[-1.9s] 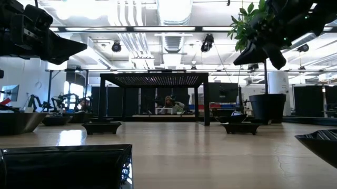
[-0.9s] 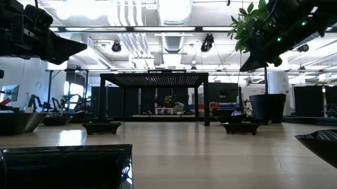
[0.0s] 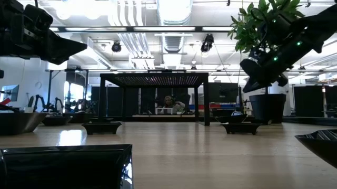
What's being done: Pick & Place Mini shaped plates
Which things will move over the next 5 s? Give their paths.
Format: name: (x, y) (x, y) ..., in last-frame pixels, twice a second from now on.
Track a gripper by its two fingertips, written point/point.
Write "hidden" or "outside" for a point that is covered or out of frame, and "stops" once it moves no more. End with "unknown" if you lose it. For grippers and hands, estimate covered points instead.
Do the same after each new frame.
robot's right gripper: (244, 93)/(244, 93) (241, 95)/(241, 95) (244, 103)/(244, 103) (239, 108)/(239, 108) (238, 107)/(238, 107) (230, 103)/(230, 103) (231, 104)/(232, 105) (232, 104)/(232, 104) (230, 101)/(230, 101) (229, 91)/(229, 91) (230, 100)/(230, 100)

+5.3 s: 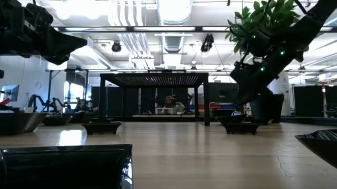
robot's left gripper: (85, 49)/(85, 49) (85, 49)/(85, 49) (85, 49)/(85, 49) (85, 50)/(85, 50) (85, 50)/(85, 50) (85, 50)/(85, 50) (85, 50)/(85, 50) (85, 50)/(85, 50) (85, 47)/(85, 47) (86, 46)/(86, 46) (92, 52)/(92, 52)
robot's right gripper: (233, 107)/(233, 107) (240, 108)/(240, 108) (242, 110)/(242, 110) (243, 111)/(243, 111) (246, 115)/(247, 115) (242, 113)/(242, 113) (234, 120)/(234, 120) (228, 114)/(228, 114) (222, 84)/(222, 84) (229, 47)/(229, 48) (235, 37)/(235, 37)

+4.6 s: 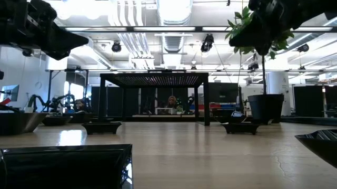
robot's left gripper: (87, 47)/(87, 47) (92, 52)/(92, 52) (94, 50)/(93, 49) (94, 50)/(93, 49) (91, 56)/(91, 56) (87, 70)/(87, 70) (71, 75)/(71, 75) (65, 76)/(65, 76) (49, 78)/(49, 78) (41, 90)/(39, 89) (37, 106)/(33, 106)
robot's right gripper: (230, 44)/(230, 44) (235, 37)/(235, 37) (235, 36)/(234, 39) (235, 36)/(234, 39) (235, 36)/(235, 36) (238, 28)/(238, 28) (239, 23)/(239, 23) stops

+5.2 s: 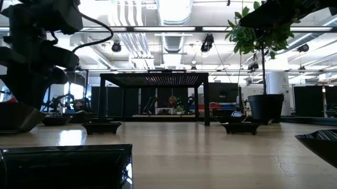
large black shaped plate: (13, 118) (13, 123) (13, 123) (13, 123) (22, 116) (42, 118) (50, 121) (51, 122) stops
robot's left gripper: (35, 110)/(31, 110) (37, 105)/(34, 104) (41, 108)/(38, 108) (38, 118)/(35, 119) (51, 107)/(51, 107) (74, 107)/(74, 107) (73, 119)/(73, 119) (80, 114)/(76, 114) (84, 92)/(81, 92) (83, 76)/(83, 76) (81, 82)/(83, 82)

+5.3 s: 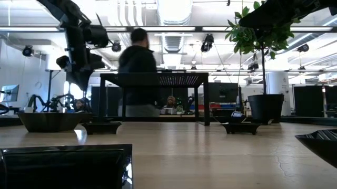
black scalloped mini plate: (78, 118) (78, 118) (78, 118) (78, 118) (78, 118) (78, 116) (76, 112) (69, 100) (63, 91) (59, 81) (55, 65)
robot's left gripper: (82, 89)/(84, 89) (82, 99)/(84, 99) (77, 101)/(78, 101) (80, 106)/(81, 106) (82, 110)/(83, 111) (81, 116)/(81, 116) (74, 105)/(74, 105) (64, 90)/(64, 90) (60, 81)/(60, 81) (60, 68)/(60, 68) (61, 48)/(61, 48)

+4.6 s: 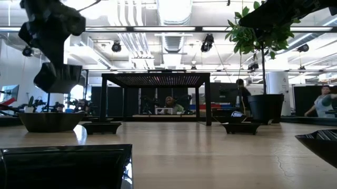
black scalloped mini plate: (58, 78) (54, 62) (42, 80) (44, 87) (45, 94) (47, 99) (49, 100) (50, 101) stops
robot's left gripper: (61, 64)/(61, 64) (59, 46)/(59, 46) (52, 67)/(52, 67) (56, 84)/(56, 84) (61, 90)/(61, 90) (62, 90)/(62, 90) (65, 90)/(65, 90) (65, 92)/(65, 92) (66, 92)/(66, 92) (64, 94)/(64, 94) (61, 94)/(62, 94)
robot's right gripper: (239, 23)/(239, 23) (239, 23)/(239, 23) (238, 19)/(238, 19) (235, 11)/(235, 11) (234, 0)/(234, 0) stops

